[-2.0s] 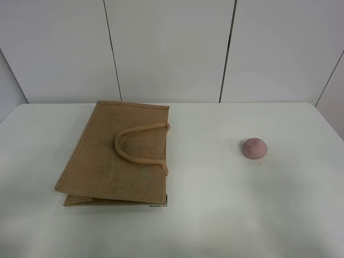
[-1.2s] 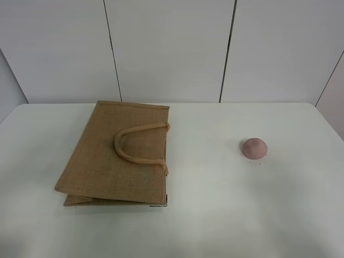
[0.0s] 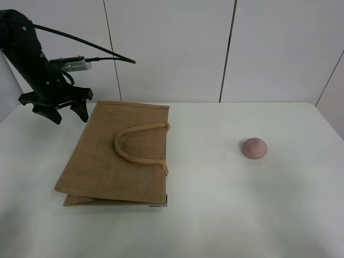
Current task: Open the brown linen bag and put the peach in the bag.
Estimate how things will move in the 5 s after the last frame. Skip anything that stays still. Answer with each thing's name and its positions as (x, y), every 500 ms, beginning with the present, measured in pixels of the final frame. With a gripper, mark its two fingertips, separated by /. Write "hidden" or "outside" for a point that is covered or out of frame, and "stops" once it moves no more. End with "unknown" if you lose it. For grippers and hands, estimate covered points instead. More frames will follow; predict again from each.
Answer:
brown linen bag: (119, 154) (119, 154) (119, 154) (119, 154) (120, 156) (120, 156) (119, 153) (117, 146) (116, 143) stops
left gripper: (59, 124)/(85, 122) (94, 129)/(119, 129) (106, 133)/(131, 134) (106, 143)/(130, 144) (113, 150)/(125, 151) (113, 133)/(120, 134) (107, 96)/(113, 97) (96, 56)/(101, 57) (90, 46)/(96, 47) (87, 40)/(93, 41) (87, 40)/(93, 41)
right gripper: outside outside outside outside outside outside outside outside outside (296, 140)/(321, 142) (262, 141)/(290, 139)

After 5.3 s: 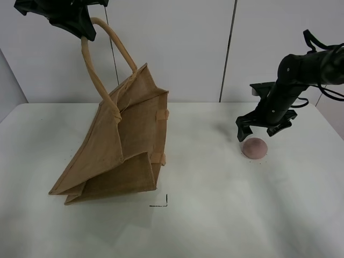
brown linen bag: (118, 141) (118, 141) (118, 142) (122, 141) (125, 140) (125, 140) (125, 140) (127, 142) stops
pink peach: (254, 148) (254, 148) (255, 131) (225, 100) (174, 102) (145, 123) (143, 128) (133, 145) (130, 149) stops
left gripper: (87, 40)/(93, 41) (87, 40)/(93, 41) (89, 40)/(95, 41) (88, 36)/(94, 37) (86, 33)/(92, 34) stops
right gripper: (240, 142)/(270, 137) (240, 152)/(266, 147) (248, 133)/(261, 127) (220, 101)/(230, 94) (169, 101)/(180, 95) (141, 122)/(151, 116) (129, 123)/(151, 119) (134, 115)/(164, 112) (183, 108)/(215, 104) (237, 102)/(270, 99) (271, 101)/(308, 99)

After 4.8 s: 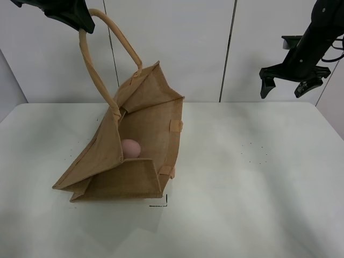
brown linen bag: (128, 142) (128, 142) (128, 142) (128, 142) (130, 146) (133, 153) (132, 158) stops
left gripper: (85, 33)/(91, 34) (85, 33)/(91, 34) (85, 33)/(91, 34) (85, 33)/(91, 34) (93, 45)/(99, 46) (108, 78)/(119, 79) (118, 115)/(138, 115) (90, 118)/(113, 120) (64, 114)/(89, 114) (30, 110)/(60, 108) (1, 108)/(37, 106)
right gripper: (263, 98)/(297, 97) (297, 142)/(326, 140) (328, 197)/(343, 195) outside outside outside outside outside outside outside outside

